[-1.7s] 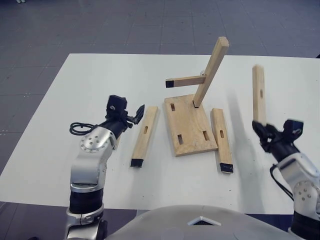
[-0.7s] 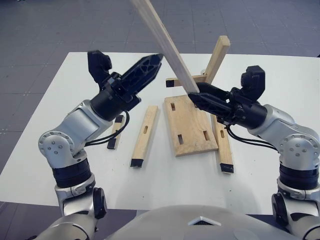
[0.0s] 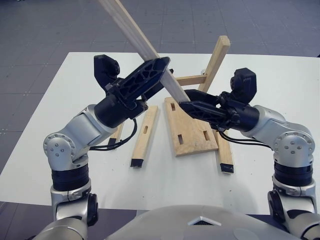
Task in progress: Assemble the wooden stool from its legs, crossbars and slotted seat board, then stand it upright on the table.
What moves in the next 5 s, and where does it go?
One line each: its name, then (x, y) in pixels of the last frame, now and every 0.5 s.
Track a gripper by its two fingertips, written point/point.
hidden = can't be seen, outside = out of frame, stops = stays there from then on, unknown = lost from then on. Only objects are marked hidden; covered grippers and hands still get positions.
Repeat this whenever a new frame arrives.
slotted wooden seat board: (190, 125) (190, 125) (190, 125) (190, 125) (190, 125) (194, 131) (203, 128) (203, 126) (201, 125) (201, 125) (198, 127)
wooden stool leg: (211, 73) (211, 73) (211, 73) (211, 73) (211, 73) (212, 76) (210, 73) (209, 71) (207, 68) (208, 67) (202, 70)
short wooden crossbar: (186, 81) (186, 81) (186, 81) (186, 81) (186, 81) (188, 87) (190, 87) (190, 87) (187, 84) (188, 83) (183, 87)
wooden stool leg: (143, 48) (146, 49) (148, 51) (129, 49) (118, 49) (127, 55) (139, 70) (147, 79) (146, 76) (151, 76) (147, 81)
wooden stool leg: (222, 140) (222, 140) (222, 140) (222, 140) (222, 140) (226, 140) (240, 133) (243, 131) stops
left gripper: (173, 71)/(170, 58) (171, 71)/(172, 62) (170, 71)/(173, 66) (146, 66)/(156, 67) (137, 71)/(150, 75) (143, 78)/(158, 84) (151, 87)/(166, 93) (155, 93)/(169, 98) (153, 89)/(168, 94) (158, 90)/(174, 95) (155, 94)/(170, 99)
right gripper: (178, 104)/(184, 91) (176, 106)/(182, 93) (173, 108)/(180, 96) (189, 114)/(197, 102) (203, 131)/(212, 116) (211, 143)/(212, 123) (222, 133)/(219, 114) (223, 128)/(216, 113) (223, 119)/(219, 101) (214, 97)/(214, 77) (203, 102)/(204, 85)

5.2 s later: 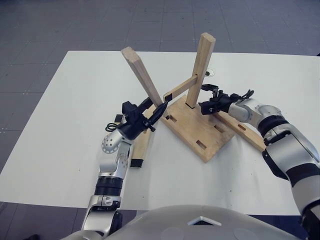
slotted wooden seat board: (198, 128) (198, 128) (198, 128) (198, 128) (199, 126) (190, 129) (178, 133) (178, 133) (178, 133) (181, 133) (190, 131)
wooden stool leg: (200, 71) (200, 71) (200, 71) (201, 71) (203, 69) (196, 72) (186, 75) (186, 75) (186, 75) (187, 76) (194, 74)
short wooden crossbar: (181, 88) (181, 88) (181, 88) (182, 87) (183, 86) (175, 88) (163, 91) (163, 91) (163, 91) (165, 91) (174, 92)
wooden stool leg: (146, 83) (146, 86) (150, 87) (157, 89) (158, 87) (148, 89) (137, 92) (127, 88) (124, 86) (125, 87) (140, 88)
left gripper: (154, 95)/(168, 101) (155, 98)/(170, 104) (158, 97)/(173, 101) (162, 99)/(175, 104) (161, 97)/(175, 102) (154, 99)/(169, 105) (146, 103)/(162, 109) (137, 99)/(152, 105) (134, 97)/(149, 103) (135, 97)/(150, 103) (154, 97)/(165, 105)
right gripper: (198, 104)/(201, 88) (211, 94)/(224, 75) (218, 94)/(234, 76) (218, 97)/(234, 79) (207, 95)/(219, 79) (200, 98)/(210, 82) (195, 103)/(203, 86) (198, 130)/(201, 110) (199, 140)/(201, 120) (202, 139)/(202, 119) (213, 136)/(206, 117)

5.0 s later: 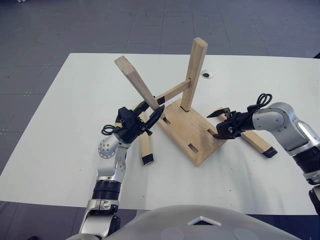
wooden stool leg: (194, 74) (194, 73) (195, 72) (196, 72) (198, 72) (200, 72) (201, 72) (201, 72) (202, 73) (206, 71) (205, 71)
short wooden crossbar: (174, 92) (174, 91) (175, 89) (176, 89) (178, 88) (179, 87) (180, 87) (180, 87) (181, 87) stops
wooden stool leg: (140, 88) (145, 91) (145, 93) (147, 94) (153, 94) (154, 93) (153, 91) (152, 89) (154, 88) (157, 87) (156, 86)
left gripper: (154, 97)/(165, 105) (153, 101)/(166, 107) (152, 103)/(166, 107) (155, 103)/(168, 107) (162, 101)/(172, 109) (165, 100)/(173, 110) (165, 100)/(172, 109) (165, 100)/(172, 109) (166, 100)/(172, 108) stops
right gripper: (213, 136)/(206, 117) (203, 119)/(203, 97) (203, 122)/(203, 100) (204, 124)/(204, 103) (204, 125)/(204, 104) (204, 127)/(205, 106) (204, 128)/(205, 107) (204, 129)/(205, 108) (214, 101)/(224, 82) (213, 76)/(225, 61) (211, 76)/(223, 62)

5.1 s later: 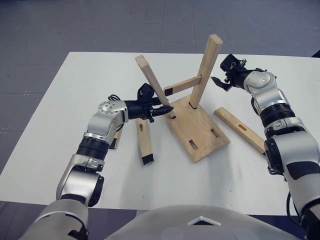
slotted wooden seat board: (195, 128) (195, 130) (195, 130) (195, 130) (191, 131) (192, 131) (193, 131) (194, 132) (195, 131) (191, 131) (187, 130)
wooden stool leg: (205, 71) (206, 73) (206, 74) (205, 74) (202, 76) (203, 75) (204, 74) (205, 75) (207, 75) (212, 77) (216, 79)
short wooden crossbar: (182, 86) (183, 87) (183, 88) (183, 88) (179, 89) (179, 89) (180, 89) (182, 89) (184, 88) (187, 87) (189, 85)
wooden stool leg: (155, 86) (158, 88) (159, 89) (159, 89) (155, 89) (155, 88) (154, 88) (157, 89) (160, 88) (163, 83) (166, 78)
wooden stool leg: (143, 134) (143, 134) (143, 134) (143, 134) (143, 134) (143, 134) (143, 134) (143, 134) (143, 132) (144, 128) (144, 123)
left gripper: (167, 100)/(174, 107) (169, 101)/(175, 109) (169, 101)/(175, 110) (168, 102)/(175, 111) (167, 103)/(172, 112) (167, 102)/(172, 111) (167, 101)/(172, 111) (167, 107)/(173, 117) (162, 111)/(170, 122) (151, 106)/(163, 115) (140, 102)/(156, 108)
right gripper: (211, 77)/(222, 63) (210, 79)/(221, 64) (211, 76)/(222, 61) (216, 74)/(227, 61) (211, 83)/(221, 72) (233, 69)/(240, 66) (207, 80)/(214, 74) (214, 81)/(221, 77) (218, 81)/(225, 78) (224, 82)/(231, 78) (229, 83)/(237, 78)

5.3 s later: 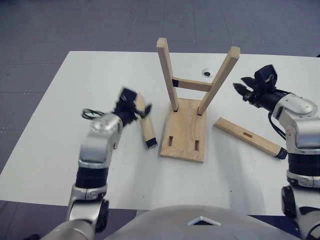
slotted wooden seat board: (184, 130) (184, 130) (184, 130) (185, 132) (186, 134) (186, 134) (185, 134) (182, 133) (183, 121) (189, 103) (189, 104)
wooden stool leg: (218, 80) (218, 80) (218, 80) (218, 82) (219, 84) (219, 84) (219, 85) (217, 85) (214, 73) (210, 53) (209, 54)
short wooden crossbar: (191, 85) (191, 85) (191, 85) (191, 87) (192, 88) (192, 89) (192, 89) (190, 88) (190, 77) (187, 59) (186, 61)
wooden stool leg: (168, 74) (168, 74) (167, 74) (167, 77) (167, 79) (168, 80) (168, 80) (167, 78) (167, 68) (166, 55) (165, 56)
left gripper: (134, 100)/(151, 104) outside outside (169, 15)/(192, 18) outside outside (155, 125)/(168, 137) (160, 131)/(171, 144) (162, 119)/(173, 130) (158, 89)/(174, 99) (95, 126)/(123, 127)
right gripper: (233, 83)/(241, 79) (228, 95)/(236, 93) (224, 98)/(233, 96) (223, 104)/(232, 102) (223, 105)/(232, 103) (214, 125)/(221, 121) (206, 141)/(210, 134) (198, 142)/(201, 134) (194, 131)/(197, 122) (205, 106)/(210, 98) (230, 108)/(238, 106)

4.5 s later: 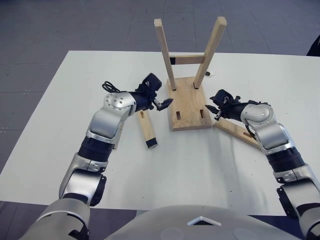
short wooden crossbar: (116, 132) (116, 132) (118, 132) (119, 132) (114, 83) (99, 41) (138, 51) (174, 67) (183, 74) (190, 80) (189, 79)
left gripper: (158, 89)/(174, 99) (95, 126)/(123, 127) (103, 130)/(123, 131) (110, 134)/(123, 134) (107, 91)/(118, 92) (94, 55)/(108, 55) (130, 62)/(141, 66) (163, 74)/(172, 81) (172, 81)/(181, 88) (178, 86)/(187, 95) (173, 85)/(187, 100)
right gripper: (205, 106)/(210, 98) (230, 108)/(238, 106) (228, 106)/(237, 103) (226, 103)/(235, 101) (243, 85)/(254, 82) (264, 69)/(278, 67) (230, 72)/(239, 70) (201, 74)/(206, 72) (196, 71)/(201, 70) (191, 68)/(197, 68) (190, 66)/(196, 67)

